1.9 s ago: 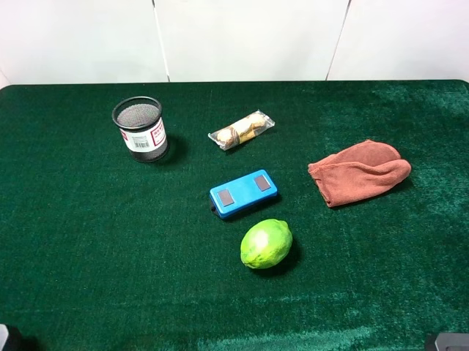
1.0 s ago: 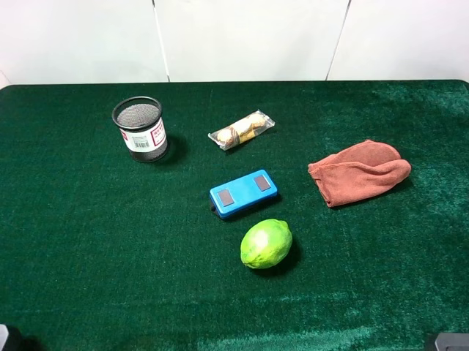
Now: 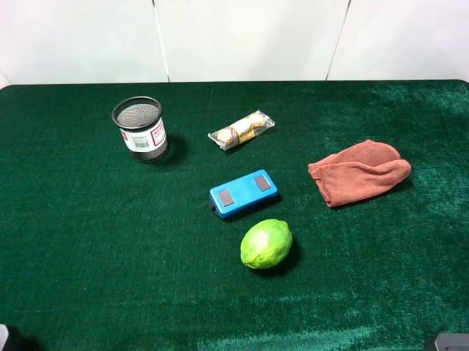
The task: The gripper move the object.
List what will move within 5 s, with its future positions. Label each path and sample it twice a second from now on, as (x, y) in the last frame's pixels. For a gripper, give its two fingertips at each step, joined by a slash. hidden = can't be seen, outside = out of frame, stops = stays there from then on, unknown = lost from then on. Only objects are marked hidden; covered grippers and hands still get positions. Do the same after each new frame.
salmon-red cloth: (359, 173) (359, 173) (359, 173) (359, 173) (359, 173) (359, 173) (359, 173) (356, 175) (354, 176) (356, 173) (368, 160)
black robot gripper: outside (465, 77)/(468, 128) (415, 97)/(468, 140) (377, 121)/(430, 154) (349, 132)/(393, 171) (342, 143)/(379, 185) (336, 151)/(370, 187) (348, 159)/(366, 179) (355, 164)/(364, 174) (358, 160)/(367, 171) (370, 148)/(381, 159)

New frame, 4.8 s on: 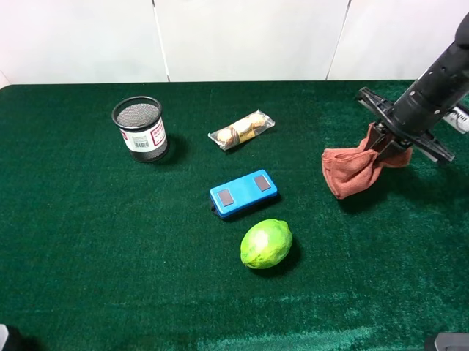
salmon-red cloth: (363, 163) (378, 155) (384, 150) (376, 150) (353, 139) (309, 109) (256, 82) (185, 65) (122, 59) (84, 78) (91, 124)
black robot gripper: (366, 150)/(375, 162) (380, 143)/(393, 153) (385, 139)/(402, 148) (376, 140)/(398, 147) (353, 128)/(379, 133) (312, 96)/(336, 98) (259, 69)/(281, 70) (187, 53)/(206, 53) (121, 44)/(139, 44) (77, 62)/(96, 61) (76, 109)/(90, 104)

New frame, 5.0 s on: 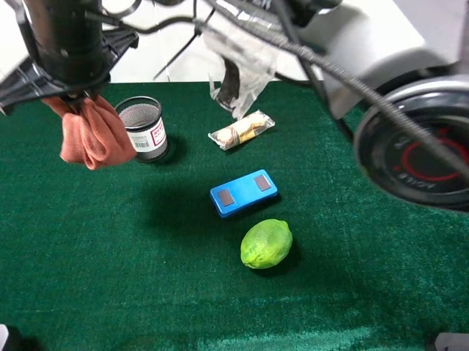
salmon-red cloth: (92, 128) (106, 160) (111, 178) (113, 187) stops
black robot gripper: (76, 113)/(90, 108) (95, 151)/(107, 145) (101, 172)/(112, 165) (105, 182)/(116, 174) (106, 183)/(117, 176) (99, 184)/(119, 169) (87, 186)/(121, 157) (75, 186)/(124, 143) (76, 153)/(134, 106) (77, 120)/(143, 70) (134, 100)/(209, 55)

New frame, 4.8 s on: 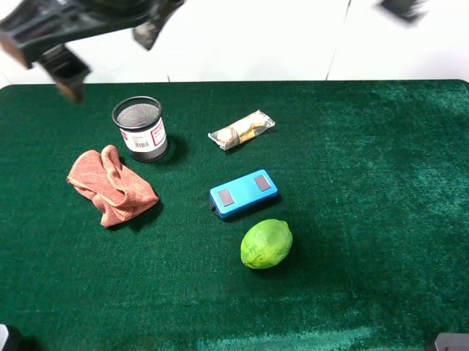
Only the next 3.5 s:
black robot gripper: (78, 103)/(148, 50) (195, 96)/(275, 59) (313, 88)/(402, 67) outside outside outside outside outside

